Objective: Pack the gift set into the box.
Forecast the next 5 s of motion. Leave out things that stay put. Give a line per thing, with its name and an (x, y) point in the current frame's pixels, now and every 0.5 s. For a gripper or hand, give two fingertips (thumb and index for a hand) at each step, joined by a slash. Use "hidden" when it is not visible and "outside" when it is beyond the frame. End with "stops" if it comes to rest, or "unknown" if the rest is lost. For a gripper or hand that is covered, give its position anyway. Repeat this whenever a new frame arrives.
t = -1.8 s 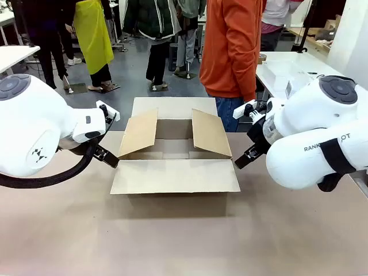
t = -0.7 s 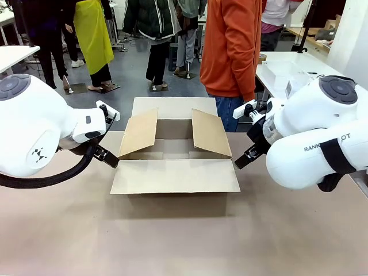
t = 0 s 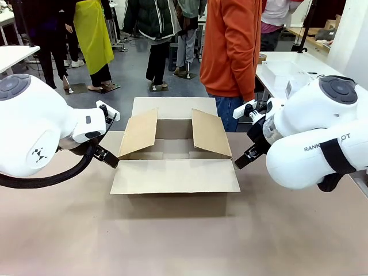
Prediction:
small white box: (293, 90) (293, 90) (293, 90) (293, 91) (293, 75) hidden hidden hidden hidden hidden hidden
hand on the left: outside (253, 111)/(246, 113) (263, 87)/(257, 92) (281, 86)/(287, 91) (296, 70)/(306, 74) (298, 57)/(302, 63) outside outside outside outside outside
robot's left gripper: (115, 166)/(94, 153) (104, 140)/(80, 133) (20, 116)/(8, 134) outside outside (91, 94)/(74, 112) (117, 113)/(93, 124) (128, 106)/(104, 118) (159, 111)/(133, 117) (166, 123)/(139, 125) (156, 131)/(130, 129)
robot's right gripper: (257, 151)/(238, 164) (278, 136)/(258, 146) (349, 129)/(337, 111) outside outside (280, 122)/(254, 113) (235, 140)/(207, 142) (233, 141)/(205, 143) (234, 127)/(207, 126) stops

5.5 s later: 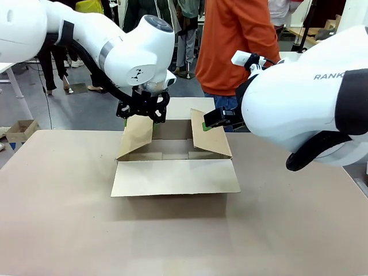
robot's left gripper: (153, 129)/(127, 125) (144, 115)/(116, 111) (127, 110)/(98, 111) (111, 112)/(83, 119) (104, 118)/(82, 130) stops
robot's right gripper: (232, 127)/(205, 127) (232, 127)/(205, 126) (232, 127)/(205, 127) (232, 127)/(205, 127) (233, 127)/(205, 127) (231, 123)/(206, 126) (224, 113)/(198, 115) (218, 124)/(192, 131) (208, 126)/(183, 137) (217, 123)/(194, 134) (231, 108)/(207, 120)

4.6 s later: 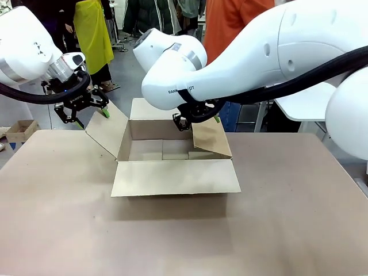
white plastic basket: hidden (285, 74) hidden hidden hidden (254, 79) (253, 85) (244, 84) (202, 77) (177, 99) (171, 134)
grey CAMPUS pencil case: hidden hidden hidden hidden hidden hidden (251, 81) (245, 79) (208, 71) (184, 91) (177, 124)
small white box: hidden hidden hidden hidden hidden hidden (233, 85) (220, 80) (176, 69) (147, 91) (138, 128)
black and white marker pen: hidden hidden hidden hidden hidden hidden hidden (237, 92) (201, 84) (177, 108) (171, 141)
hand on the left: outside outside outside outside outside (238, 64)/(244, 81) (230, 69)/(235, 85) (213, 66)/(215, 83) (172, 56)/(167, 67) (144, 80)/(135, 89) (139, 117)/(125, 128)
hand on the right: outside outside outside outside outside outside outside outside (223, 63)/(221, 79) (217, 85)/(220, 98) (212, 118)/(218, 127)
robot's right gripper: (218, 121)/(196, 132) (237, 106)/(212, 117) (258, 106)/(231, 112) (269, 126)/(243, 125) (265, 120)/(239, 120) stops

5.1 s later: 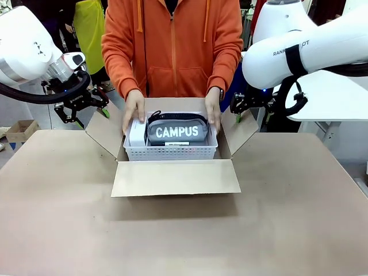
white plastic basket: (171, 139) (173, 149) (173, 149) (173, 149) (173, 149) (173, 149) (173, 149) (173, 149) (173, 149) hidden hidden
grey CAMPUS pencil case: (177, 129) (178, 141) (178, 141) (178, 141) (178, 141) (178, 141) (178, 141) (178, 141) (178, 141) hidden hidden
small white box: (138, 133) (141, 147) (141, 147) (141, 147) (141, 147) (141, 147) (141, 147) hidden hidden hidden hidden
black and white marker pen: (171, 144) (171, 157) (171, 157) (171, 157) (171, 157) (171, 157) (171, 157) (171, 157) (171, 157) hidden hidden
hand on the left: (142, 121)/(125, 134) (147, 137)/(128, 148) (160, 96)/(152, 110) outside outside outside (118, 102)/(118, 118) (132, 110)/(135, 126) (120, 127)/(128, 139) (117, 139)/(120, 151) (131, 143)/(124, 159)
hand on the right: (212, 122)/(218, 132) (211, 137)/(217, 145) (199, 94)/(198, 112) outside outside outside (228, 98)/(229, 116) (216, 112)/(219, 121) (208, 121)/(222, 129) (199, 122)/(217, 130) (186, 123)/(198, 125)
robot's left gripper: (107, 116)/(83, 127) (107, 116)/(83, 127) (107, 116)/(83, 127) (106, 104)/(86, 120) (27, 80)/(32, 113) (20, 82)/(29, 116) stops
robot's right gripper: (265, 120)/(239, 120) (265, 120)/(239, 120) (265, 120)/(239, 120) (262, 116)/(236, 112) (306, 110)/(295, 85) (311, 119)/(302, 93) (310, 116)/(301, 89) stops

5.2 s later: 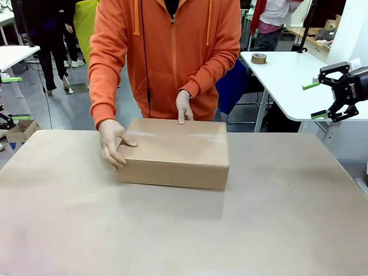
brown cardboard box: (174, 154) (174, 167) (170, 167) stops
hand on the left: (136, 145)/(125, 163) (150, 123)/(132, 129) (152, 122)/(135, 131) (152, 122)/(135, 135) stops
hand on the right: (181, 123)/(190, 124) (205, 149)/(215, 157) (201, 143)/(212, 156) (197, 125)/(208, 139) stops
robot's left gripper: (20, 82)/(28, 116) (20, 82)/(28, 116) (20, 82)/(28, 116) (91, 95)/(93, 124) (110, 113)/(109, 135) (114, 97)/(119, 106) (113, 93)/(118, 80) (118, 105)/(124, 88) (148, 158)/(156, 135) (149, 154)/(153, 133) (150, 155)/(153, 136)
robot's right gripper: (310, 116)/(302, 89) (310, 116)/(302, 89) (310, 116)/(302, 89) (246, 134)/(231, 115) (242, 150)/(228, 141) (211, 124)/(206, 128) (198, 108)/(207, 125) (198, 108)/(207, 125) (195, 129)/(203, 148) (191, 133)/(195, 150) (188, 137)/(192, 153)

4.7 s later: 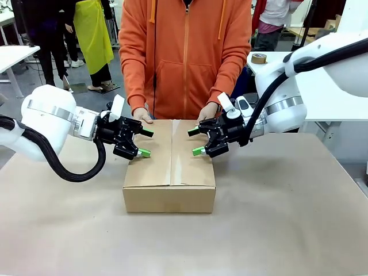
brown tape roll: (259, 59) (259, 59) (259, 59) (259, 59) (259, 59) (259, 59) (257, 59) (254, 58) (214, 66) (193, 74) (183, 89)
hand on the left: (152, 122)/(136, 135) (152, 122)/(136, 135) (152, 122)/(136, 135) (149, 119)/(138, 125) outside outside (209, 103)/(207, 109) (234, 70)/(236, 78) (203, 67)/(204, 71) (170, 47)/(168, 54) (175, 118)/(172, 125)
hand on the right: (198, 125)/(208, 137) (198, 125)/(208, 137) (198, 125)/(208, 137) (200, 119)/(207, 125) (210, 116)/(214, 121) (230, 85)/(235, 86) (246, 56)/(254, 52) (248, 57)/(255, 51) (215, 57)/(217, 67) (194, 59)/(198, 73) (181, 73)/(188, 85)

